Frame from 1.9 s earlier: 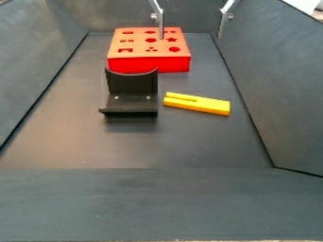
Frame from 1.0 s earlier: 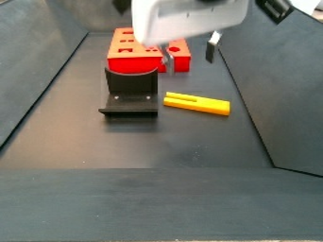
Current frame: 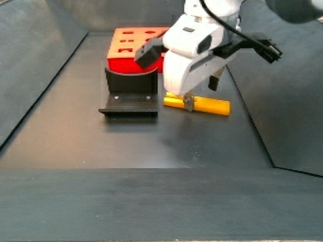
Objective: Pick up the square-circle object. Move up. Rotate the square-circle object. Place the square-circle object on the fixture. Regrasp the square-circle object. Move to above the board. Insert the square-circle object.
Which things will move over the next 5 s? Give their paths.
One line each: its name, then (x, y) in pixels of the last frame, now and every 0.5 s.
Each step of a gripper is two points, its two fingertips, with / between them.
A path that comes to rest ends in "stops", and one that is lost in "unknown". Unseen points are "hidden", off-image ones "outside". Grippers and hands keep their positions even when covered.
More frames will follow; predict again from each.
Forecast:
yellow two-pronged square-circle peg: (197, 104) (197, 104) (197, 104) (199, 102) (202, 100) (202, 99) (203, 95) (206, 82) (205, 76) (207, 76) (209, 77)
gripper: (190, 107)/(211, 90) (191, 112)/(210, 94) (192, 111)/(210, 94) (194, 111)/(211, 95) (200, 106)/(208, 99) (200, 106)/(208, 99) (201, 100)/(209, 93) (202, 88)/(210, 81) (201, 82)/(212, 75) (199, 81)/(214, 77) (198, 79)/(216, 79)

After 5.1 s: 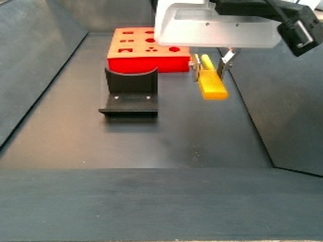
yellow two-pronged square-circle peg: (209, 77) (208, 77) (207, 76) (209, 76) (211, 76) (213, 77) (213, 79) (213, 80) (213, 81) (212, 82) (211, 87)
gripper: (197, 79)/(216, 79) (197, 77)/(216, 81) (198, 76)/(215, 82) (200, 75)/(213, 83) (203, 74)/(211, 84) (206, 74)/(207, 84) (209, 75)/(204, 84) (212, 76)/(201, 82) (214, 77)/(199, 81) (215, 79)/(197, 79) (215, 84)/(197, 84)

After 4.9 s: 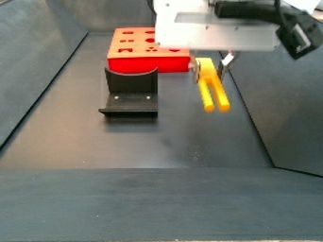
yellow two-pronged square-circle peg: (212, 83) (207, 103) (205, 116) stops
gripper: (216, 81)/(197, 81) (212, 99)/(195, 99) (215, 114)/(186, 114) (220, 103)/(183, 102) (226, 80)/(185, 80) (226, 74)/(189, 79) (221, 71)/(193, 84) (215, 69)/(199, 87) (208, 67)/(207, 89) (201, 67)/(215, 89) (196, 67)/(221, 88)

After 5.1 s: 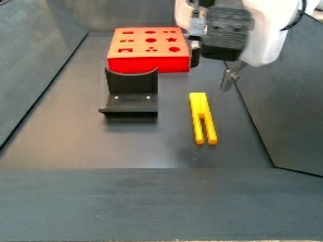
yellow two-pronged square-circle peg: (203, 117) (203, 117) (203, 117) (203, 117) (203, 117) (203, 117) (204, 115) (207, 101) (212, 78) (218, 56) (207, 36)
gripper: (194, 68)/(223, 88) (190, 70)/(227, 85) (187, 73)/(229, 82) (187, 76)/(229, 78) (187, 89)/(226, 91) (185, 106)/(221, 108) (193, 114)/(209, 115) (195, 98)/(212, 99) (197, 82)/(215, 83) (202, 55)/(222, 57) (197, 28)/(218, 30)

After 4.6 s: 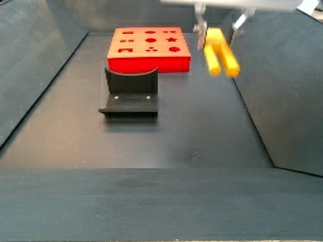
yellow two-pronged square-circle peg: (220, 51) (204, 32) (189, 12) (172, 7) (158, 11) (145, 18) (132, 26) (131, 50) (132, 79) stops
gripper: (203, 49)/(224, 51) (193, 23)/(214, 25) (175, 10)/(196, 12) (159, 7)/(180, 9) (144, 21)/(164, 22) (125, 23)/(145, 25) (120, 22)/(139, 23) (122, 40)/(140, 40) (122, 72)/(139, 71) (122, 75)/(138, 74) (110, 67)/(147, 67)

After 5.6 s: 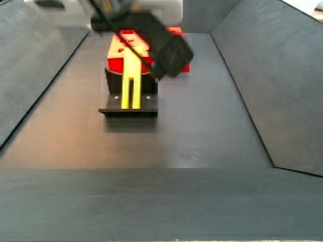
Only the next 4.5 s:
gripper: (103, 33)/(145, 32) (120, 31)/(162, 31) (143, 31)/(185, 31) (165, 45)/(200, 50) (168, 47)/(197, 54) (171, 48)/(193, 57) (174, 51)/(187, 56) (177, 53)/(182, 55) (169, 53)/(169, 54) (157, 53)/(156, 55)

